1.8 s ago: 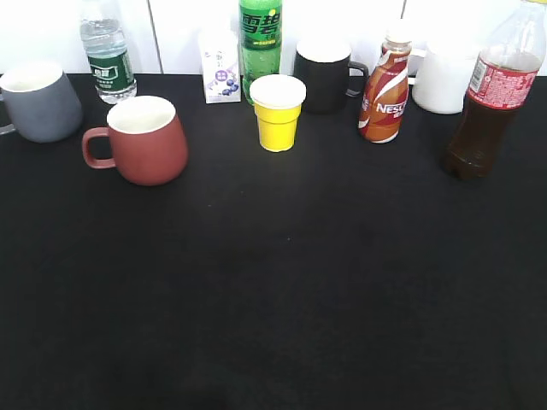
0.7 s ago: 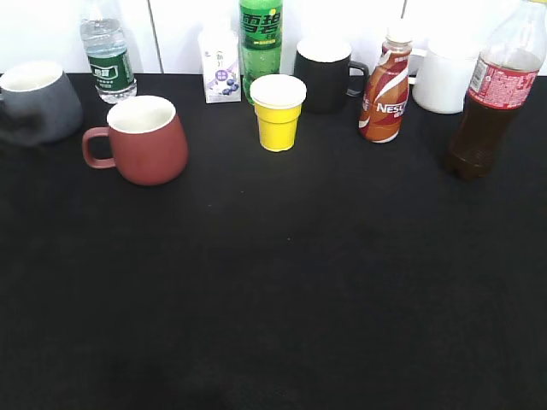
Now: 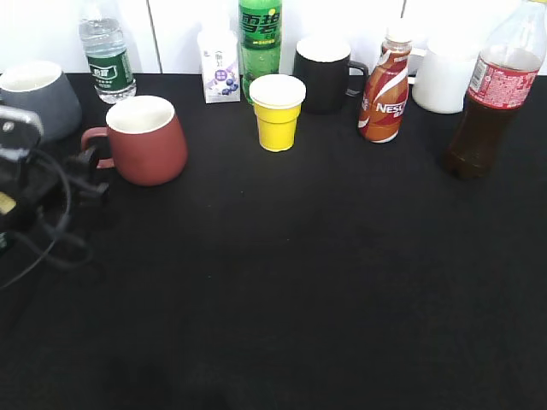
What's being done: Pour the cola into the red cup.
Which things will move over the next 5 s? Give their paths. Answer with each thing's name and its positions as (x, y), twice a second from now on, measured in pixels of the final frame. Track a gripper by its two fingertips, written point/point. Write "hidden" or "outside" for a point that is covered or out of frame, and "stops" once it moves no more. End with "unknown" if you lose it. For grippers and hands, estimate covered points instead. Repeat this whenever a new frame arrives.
red mug: (142, 141) (142, 141) (140, 142) (164, 145) (187, 149) (211, 153) (212, 153) (212, 153) (236, 157) (338, 172) (373, 163)
cola bottle with red label: (498, 89) (498, 89) (498, 89) (498, 89) (498, 89) (498, 89) (498, 89) (502, 89) (503, 76) (500, 21) (512, 20)
robot's left gripper: (55, 149)/(93, 155) (54, 143)/(91, 147) (77, 134)/(105, 139) (97, 115)/(102, 116) (188, 117)/(192, 120) (189, 117)/(193, 120) (189, 118)/(192, 121) (189, 118)/(192, 121) (189, 118)/(193, 121) (296, 130)/(300, 134) (353, 118)/(357, 122)
robot's right gripper: outside outside outside outside outside outside (491, 130)/(545, 126) (464, 113)/(512, 110) (463, 97)/(496, 97) (439, 27)/outside (466, 33)/outside

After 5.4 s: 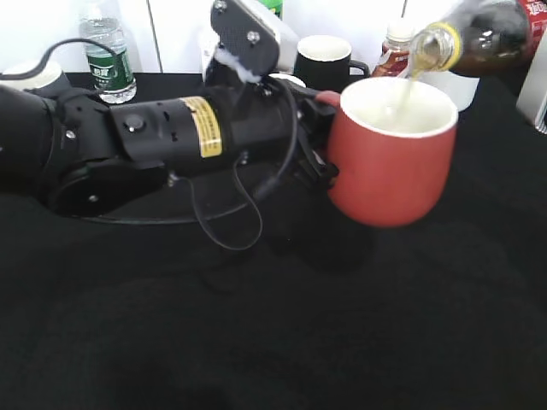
red mug: (389, 150) (386, 146) (386, 153) (386, 160) (386, 164) (343, 140) (205, 85) (153, 101) (163, 126) stops
cola bottle with red label: (526, 31) (520, 33) (519, 33) (518, 33) (516, 25) (510, 18) (502, 24) (503, 20) (503, 21) (507, 24) (499, 63)
robot's left gripper: (344, 109)/(348, 113) (346, 105)/(350, 108) (348, 110)/(352, 113) (347, 113)/(351, 117) (347, 115)/(351, 119) (335, 103)/(339, 106) (132, 55)/(136, 57) (114, 93)/(119, 95) (125, 110)/(138, 114) (94, 126)/(113, 132) (81, 85)/(104, 95)
robot's right gripper: (476, 44)/outside (478, 43)/outside (479, 42)/outside (480, 38)/outside (480, 37)/outside (454, 8)/outside outside outside outside outside (456, 75)/(491, 66)

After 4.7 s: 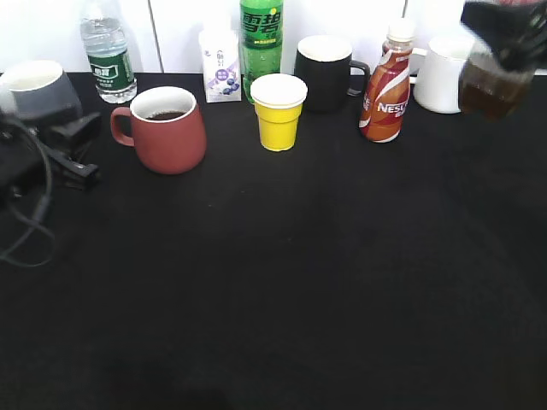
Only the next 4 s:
cola bottle with red label: (509, 26) (493, 81) (491, 86) stops
robot's left gripper: (76, 116)/(97, 122) (81, 86)/(104, 96) (80, 88)/(103, 99) (50, 147)/(72, 153) outside outside stops
robot's right gripper: (473, 13)/(509, 3) (448, 99)/(482, 91) (452, 101)/(500, 92) (494, 166)/(545, 167) outside outside stops

